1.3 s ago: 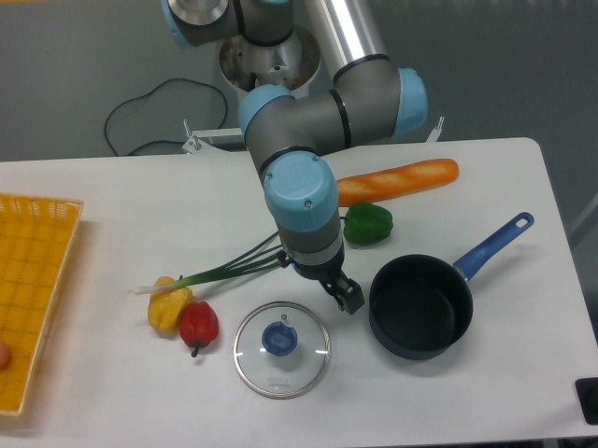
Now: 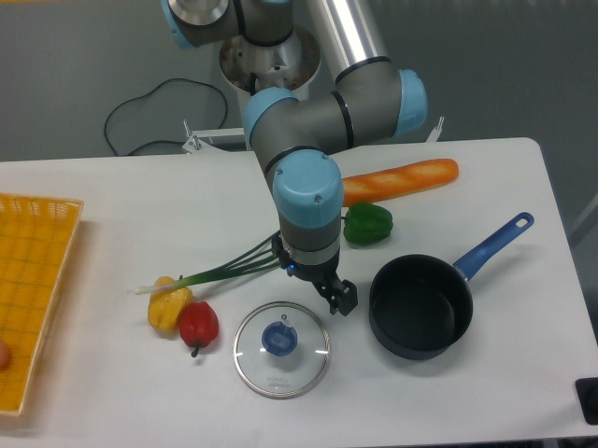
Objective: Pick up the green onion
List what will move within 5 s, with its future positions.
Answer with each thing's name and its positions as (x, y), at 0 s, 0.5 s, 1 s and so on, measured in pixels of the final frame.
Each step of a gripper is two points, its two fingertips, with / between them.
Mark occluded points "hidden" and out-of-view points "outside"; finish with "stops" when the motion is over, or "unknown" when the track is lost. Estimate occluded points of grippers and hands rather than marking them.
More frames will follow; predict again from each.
gripper: (336, 308)/(296, 273) (323, 307)/(281, 275) (300, 300)/(260, 266) (271, 292)/(232, 258) (243, 273)/(207, 239) (192, 279)/(158, 244) (167, 286)/(133, 250) (158, 301)/(124, 266) (157, 303)/(123, 269) (155, 302)/(126, 273) (153, 302)/(128, 277)

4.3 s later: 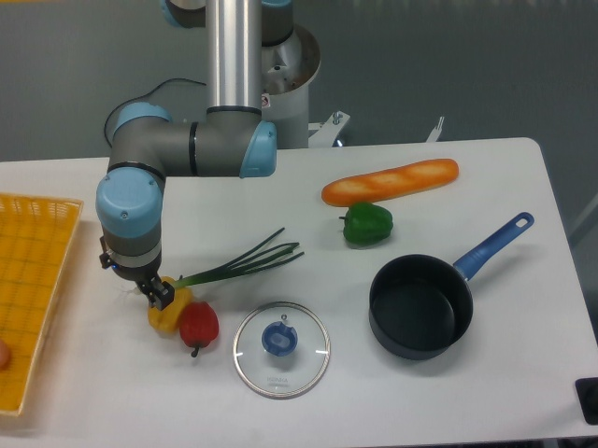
green onion: (230, 269) (230, 268) (230, 266) (213, 252) (202, 251) (199, 251) (209, 259) (254, 244) (304, 223) (342, 223) (358, 225)
gripper: (154, 302)/(125, 272) (154, 302)/(127, 274) (150, 299)/(132, 282) (144, 297)/(134, 287) (142, 300)/(132, 292) (144, 299)/(139, 294) (160, 303)/(155, 299) (201, 287)/(195, 282) (255, 265)/(249, 260) (304, 268)/(297, 264) (329, 274)/(321, 270)

